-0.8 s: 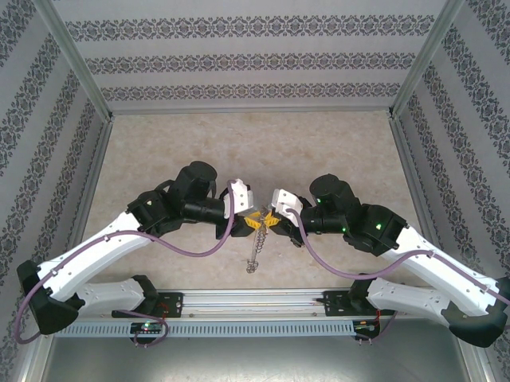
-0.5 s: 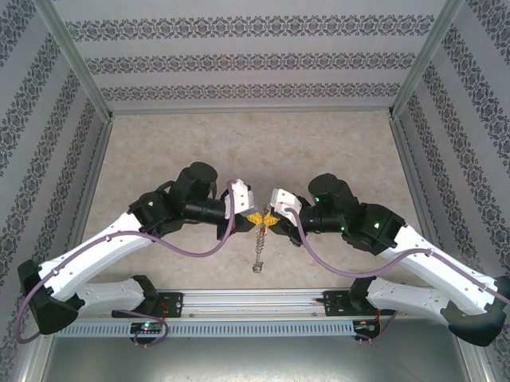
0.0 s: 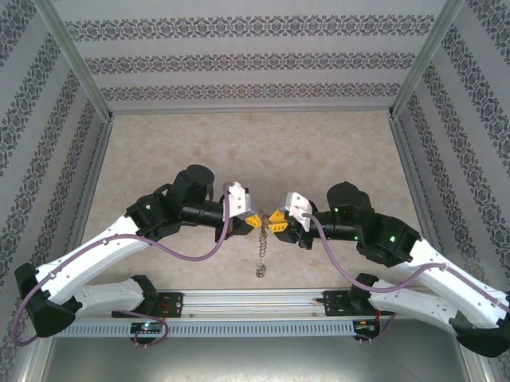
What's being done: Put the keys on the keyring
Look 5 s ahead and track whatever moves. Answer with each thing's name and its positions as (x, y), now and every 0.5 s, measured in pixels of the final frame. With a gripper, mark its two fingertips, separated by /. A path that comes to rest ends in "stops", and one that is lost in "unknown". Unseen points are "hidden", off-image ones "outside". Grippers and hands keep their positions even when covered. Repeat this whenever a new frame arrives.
metal keyring plate with rings: (262, 244) (257, 245) (250, 243) (249, 242) (253, 242) (256, 243) (257, 244) (257, 243) (256, 243) (253, 242) (256, 229)
key with red tag: hidden hidden hidden hidden hidden hidden hidden (267, 215) (267, 215) (265, 213) (260, 205)
robot's right gripper: (269, 227)/(270, 221) (266, 229)/(266, 228) (263, 230)/(263, 229) (260, 229)/(260, 228) (261, 225)/(261, 225) (265, 228)/(268, 217) (262, 231)/(266, 219) (262, 239)/(265, 226) (259, 239)/(262, 228) (255, 235)/(257, 225) (262, 225)/(262, 224)

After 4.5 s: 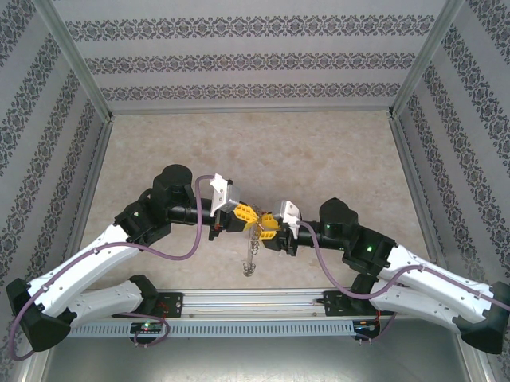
metal keyring plate with rings: (253, 242) (256, 229) (259, 217) (256, 203) (238, 188) (251, 199) (264, 206) (272, 208) stops
key with red tag: (265, 213) (260, 205) (255, 196) (246, 185) (228, 169) hidden hidden (294, 190) stops
key with yellow tag: (257, 228) hidden hidden hidden hidden hidden hidden (299, 209) stops
robot's left gripper: (257, 219)/(257, 219) (255, 217)/(255, 217) (251, 204)/(254, 216) (223, 191)/(234, 202) (211, 186)/(224, 195) (213, 186)/(226, 195) (215, 186)/(228, 195) (216, 186)/(229, 195) (224, 188)/(237, 200) (204, 181)/(230, 193) (155, 182)/(185, 182)
robot's right gripper: (255, 235)/(257, 225) (262, 224)/(262, 224) (266, 212)/(266, 211) (257, 181)/(257, 180) (240, 171)/(240, 170) (261, 188)/(262, 188) (289, 206)/(289, 206) (294, 206)/(301, 204) (288, 195)/(310, 184) (317, 195)/(347, 189) (335, 188)/(365, 188)

